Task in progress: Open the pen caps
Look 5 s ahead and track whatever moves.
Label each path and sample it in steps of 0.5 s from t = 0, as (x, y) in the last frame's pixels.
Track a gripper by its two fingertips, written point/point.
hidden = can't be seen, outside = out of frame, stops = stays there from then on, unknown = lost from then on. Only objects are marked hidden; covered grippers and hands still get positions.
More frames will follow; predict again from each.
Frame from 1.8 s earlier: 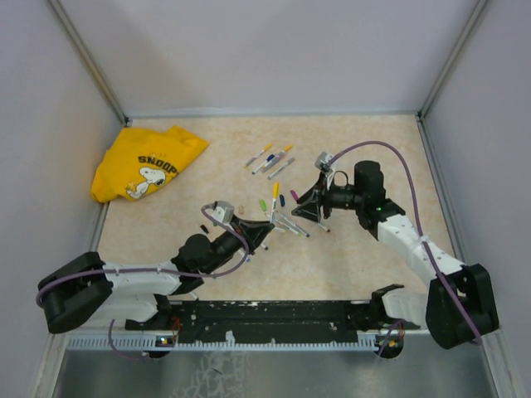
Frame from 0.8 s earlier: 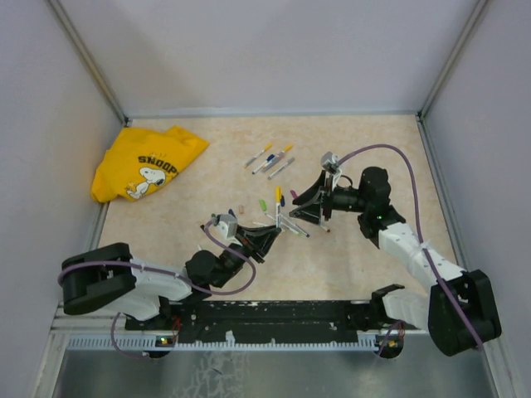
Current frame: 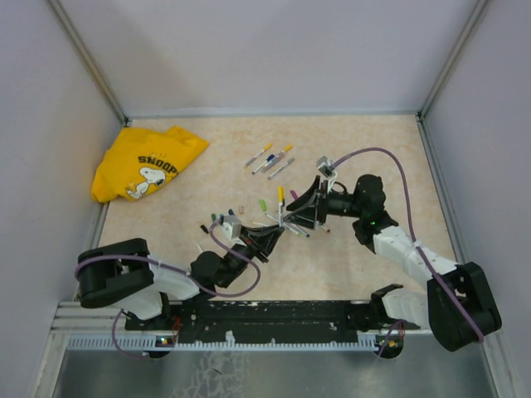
white pen body: (280, 213) (286, 212) (288, 212) (294, 209) (295, 211) (295, 213) (295, 214) (294, 214) (292, 211) (291, 209) (308, 191)
yellow pen cap: (280, 193) (285, 193) (286, 193) (290, 188) (291, 190) (291, 192) (290, 192) (286, 188) (265, 161) (243, 134) (237, 179)
robot's left gripper: (283, 227)/(283, 227) (289, 226)/(290, 227) (289, 226)/(295, 232) (279, 227)/(293, 245) (261, 211)/(275, 228) (258, 207)/(270, 223) (272, 193)/(283, 207) (288, 191)/(293, 198) (294, 192)/(294, 192) (250, 135)/(250, 135) (243, 182)/(243, 182)
robot's right gripper: (284, 217)/(286, 207) (279, 219)/(280, 215) (279, 218)/(279, 217) (284, 213)/(285, 211) (287, 214)/(288, 212) (287, 215)/(288, 214) (287, 217)/(288, 215) (287, 217)/(287, 215) (287, 217)/(287, 216) (283, 215)/(283, 214) (306, 199)/(307, 197)

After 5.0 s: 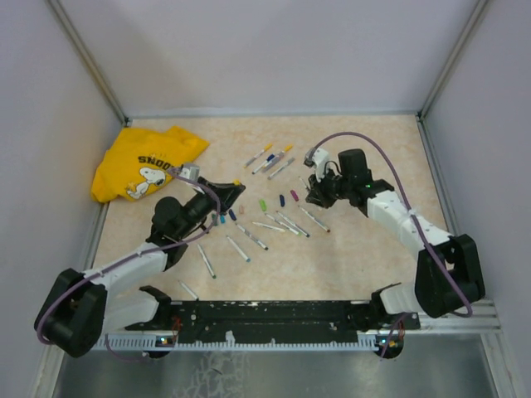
white pen body: (309, 190) (322, 197) (323, 199) (327, 206) (325, 210) stops
yellow pen cap: (236, 182) (260, 212) (257, 211) (257, 211) (257, 211) (257, 210) (257, 210) (263, 207) (274, 201) (281, 197) hidden
robot's left gripper: (243, 185)/(243, 185) (264, 214)/(264, 214) (262, 212)/(262, 212) (261, 212)/(261, 212) (261, 212)/(261, 212) (261, 211)/(261, 211) (261, 211)/(261, 211) (262, 211)/(262, 211) (269, 206)/(269, 206) (302, 194)/(302, 194) (303, 187)/(303, 187)
robot's right gripper: (308, 198)/(309, 197) (324, 206)/(326, 205) (326, 206)/(328, 205) (326, 211)/(327, 210) (325, 214)/(328, 212) (323, 217)/(329, 211) (323, 211)/(330, 205) (321, 204)/(329, 197) (319, 199)/(327, 191) (330, 187)/(340, 181) (348, 173)/(356, 171)

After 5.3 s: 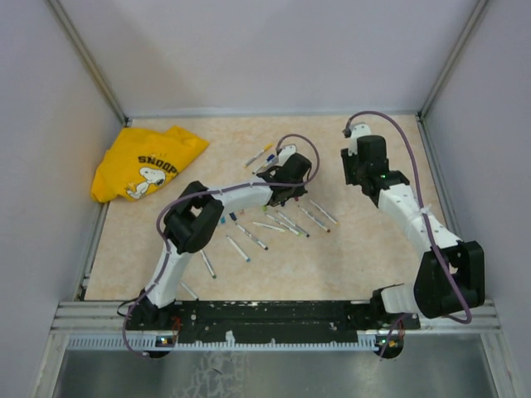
robot's left gripper: (300, 188)/(300, 188) (298, 191)/(303, 191) (293, 185)/(305, 186) (260, 165)/(281, 175) (236, 153)/(260, 162) (232, 136)/(254, 144) (232, 139)/(252, 148) (232, 140)/(251, 150) (233, 142)/(252, 152) (237, 143)/(251, 151) (245, 151)/(254, 156)
robot's right gripper: (348, 172)/(356, 170) (348, 172)/(356, 170) (342, 173)/(350, 171) (324, 184)/(333, 179) (314, 195)/(323, 184) (312, 203)/(321, 190) stops

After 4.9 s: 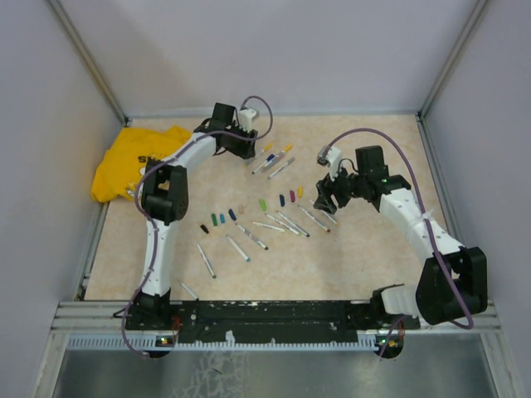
white pen body: (256, 157) (256, 156) (248, 162) (233, 179) (226, 194) (224, 196) (224, 195) (224, 195) (221, 191) (222, 188) (252, 213)
yellow pen cap: (267, 147) (269, 149) (259, 153) (241, 166) (232, 179) (230, 180) hidden hidden hidden (231, 171) (256, 191)
robot's left gripper: (244, 149)/(254, 155) (249, 156)/(253, 159) (246, 163)/(246, 163) (231, 181)/(231, 182) (222, 200)/(224, 200) (223, 193)/(229, 194) (226, 189)/(233, 190) (227, 189)/(227, 189) (222, 188)/(222, 188) (224, 174)/(224, 174) (255, 205)/(255, 205)
robot's right gripper: (314, 206)/(324, 193) (314, 206)/(324, 193) (314, 206)/(324, 193) (314, 206)/(324, 193) (314, 206)/(324, 193) (314, 206)/(324, 193) (314, 206)/(324, 193) (314, 206)/(324, 193) (312, 207)/(321, 194) (308, 204)/(316, 189) (303, 212)/(308, 197)

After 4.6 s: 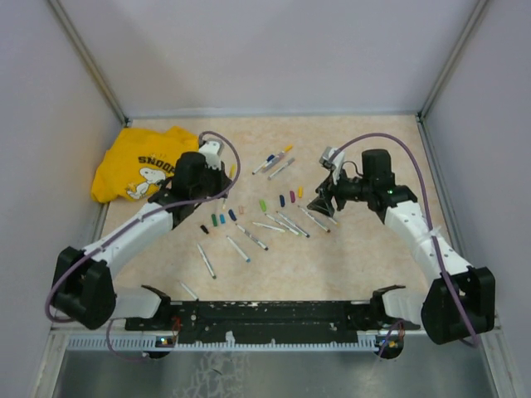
white pen body: (227, 192) (261, 220) (266, 221) (273, 215) (282, 213) (285, 213) (285, 214) (285, 213) (282, 207) (277, 203) (273, 201)
yellow pen cap: (231, 171) (265, 199) (265, 199) (269, 194) (277, 193) (279, 194) (278, 195) (277, 194) (272, 190) (262, 186) (257, 184)
robot's left gripper: (230, 181)/(230, 181) (262, 210)/(262, 210) (267, 211)/(267, 211) (271, 207)/(271, 207) (283, 206)/(283, 206) (281, 203)/(288, 207) (273, 188)/(288, 194) (280, 196)/(286, 197) (281, 191)/(281, 191) (267, 184)/(267, 184) (262, 183)/(262, 183)
robot's right gripper: (307, 205)/(315, 191) (301, 213)/(305, 198) (291, 225)/(293, 209) (286, 227)/(288, 212) (279, 227)/(282, 211) (279, 221)/(280, 219) (281, 221)/(282, 219) (282, 222)/(282, 220) (282, 217)/(282, 216) (274, 209)/(274, 207) (272, 207)/(272, 205)

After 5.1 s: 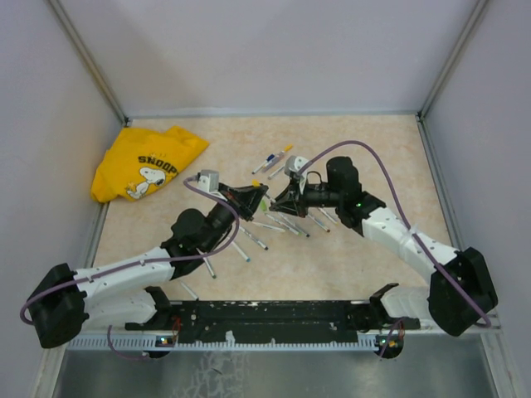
white pen body: (272, 201) (271, 203) (277, 209) (299, 194) (320, 197) (331, 200) (333, 204) (334, 207) stops
yellow pen cap: (256, 184) (245, 174) (218, 157) (230, 179) (247, 199) (256, 210) (255, 210) (255, 210) (255, 210) (255, 210) (259, 206)
robot's left gripper: (262, 182)/(262, 182) (257, 178)/(257, 178) (221, 149)/(221, 149) (244, 188)/(244, 188) (262, 211)/(262, 211) (261, 212)/(261, 212) (260, 212)/(260, 212) (260, 212)/(260, 212) (260, 212)/(260, 212) (260, 212)/(260, 212) (268, 207)/(268, 207)
robot's right gripper: (271, 206)/(272, 204) (268, 203)/(268, 202) (276, 225)/(277, 224) (314, 196)/(315, 194) (335, 204)/(336, 203) (339, 208)/(340, 207) (339, 213)/(341, 211) (337, 213)/(341, 210) (336, 214)/(342, 210) (335, 206)/(342, 201) (334, 202)/(342, 196)

